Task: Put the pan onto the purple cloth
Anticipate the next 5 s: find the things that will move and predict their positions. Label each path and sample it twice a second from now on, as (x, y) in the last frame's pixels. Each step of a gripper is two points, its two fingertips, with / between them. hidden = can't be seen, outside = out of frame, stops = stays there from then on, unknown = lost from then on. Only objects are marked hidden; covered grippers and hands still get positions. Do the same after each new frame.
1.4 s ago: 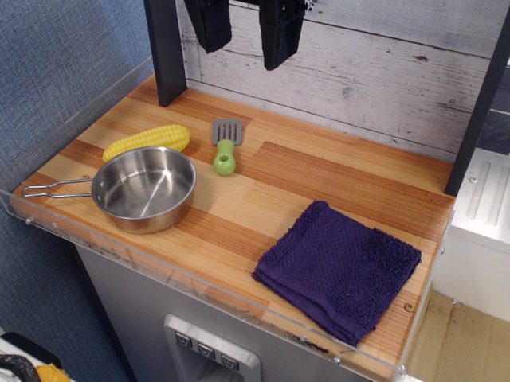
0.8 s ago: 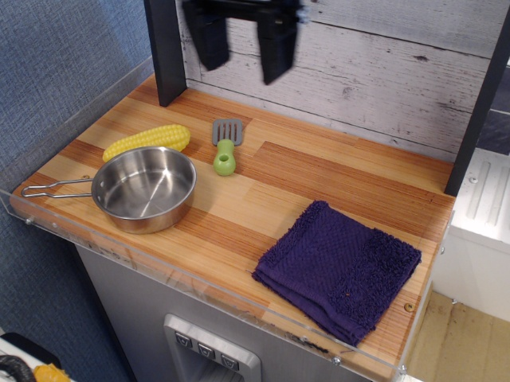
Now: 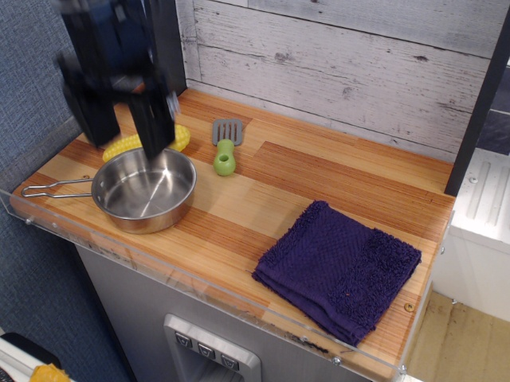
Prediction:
steel pan with wire handle: (141, 189) (141, 189) (141, 192) (141, 199) (140, 205) (162, 196) (197, 177) (263, 184) (335, 209) (325, 229) (296, 242)
purple cloth: (338, 270) (338, 270) (338, 270) (338, 270) (338, 270) (338, 270) (338, 270) (338, 270) (338, 270) (323, 268) (294, 268)
black robot gripper: (104, 142)/(159, 153) (132, 171)/(183, 186) (154, 195)/(198, 209) (165, 208)/(196, 219) (176, 222)/(195, 229) (204, 215)/(217, 221) (241, 194)/(256, 199) (311, 209)/(324, 214) (380, 244)/(393, 249) (364, 271)/(377, 278) (324, 282)/(336, 298)

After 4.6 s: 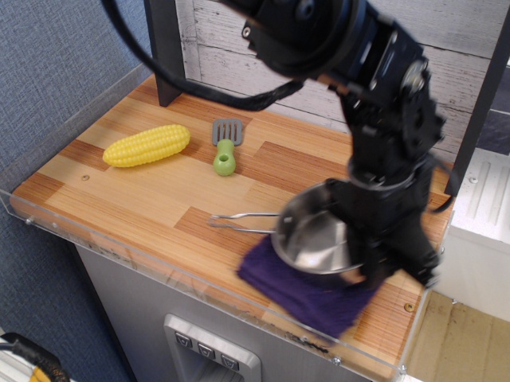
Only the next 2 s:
steel pan with wire handle: (323, 233) (295, 242) (285, 244) (275, 245) (269, 246)
purple cloth: (320, 268) (293, 268) (289, 269) (284, 269) (281, 269)
black robot gripper: (361, 276)/(374, 284) (316, 263)/(334, 279) (280, 169)/(322, 185) (244, 75)/(310, 90) (222, 19)/(303, 33)

